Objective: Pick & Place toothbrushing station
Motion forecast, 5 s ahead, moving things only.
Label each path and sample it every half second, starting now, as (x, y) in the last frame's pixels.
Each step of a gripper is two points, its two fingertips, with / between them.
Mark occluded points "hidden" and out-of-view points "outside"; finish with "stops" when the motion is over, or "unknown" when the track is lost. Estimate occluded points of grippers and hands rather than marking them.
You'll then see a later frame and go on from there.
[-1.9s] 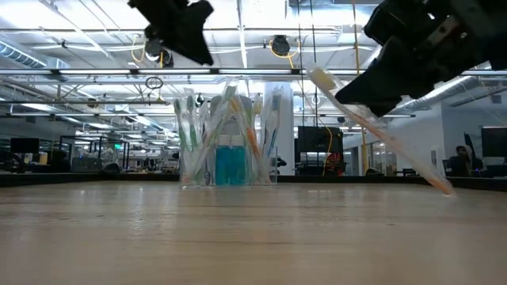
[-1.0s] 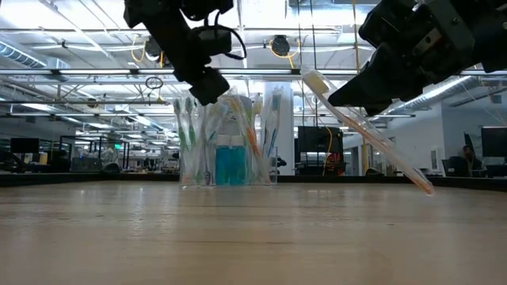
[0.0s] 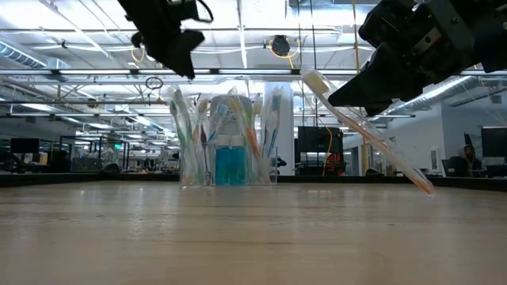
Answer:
wrapped orange toothbrush: (367, 131) (366, 130) (364, 129) (347, 111) (310, 93) (289, 110) (273, 121) (257, 131) (264, 135) stops
robot's left gripper: (186, 77)/(194, 80) (225, 96)/(231, 93) (236, 107)/(245, 105) (239, 103)/(247, 101) (232, 76)/(240, 73) (216, 40)/(223, 37) (212, 42)/(219, 40) (199, 54)/(205, 54) (171, 33)/(177, 29) (153, 35)/(160, 32) (155, 35)/(160, 31)
robot's right gripper: (330, 101)/(330, 101) (330, 99)/(330, 99) (329, 98)/(329, 98) (325, 90)/(325, 90) (297, 61)/(297, 61) (277, 91)/(277, 91) (262, 71)/(262, 71) (256, 100)/(256, 100) (262, 105)/(262, 105) (270, 118)/(271, 118) (277, 101)/(282, 99)

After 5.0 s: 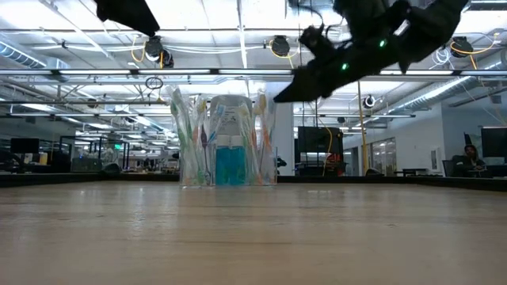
robot's left gripper: (155, 35)/(160, 31) (156, 28)/(159, 21) outside outside outside (116, 21)/(114, 9) (121, 23)/(117, 10) (132, 48)/(129, 36) (133, 53)/(129, 41) (133, 53)/(128, 41) (134, 68)/(129, 58)
robot's right gripper: (277, 101)/(282, 99) (299, 53)/(303, 55) (346, 11)/(344, 21) outside outside outside outside outside/(406, 13) (410, 17)/(400, 31) (405, 36)/(396, 49) (404, 44)/(395, 56)

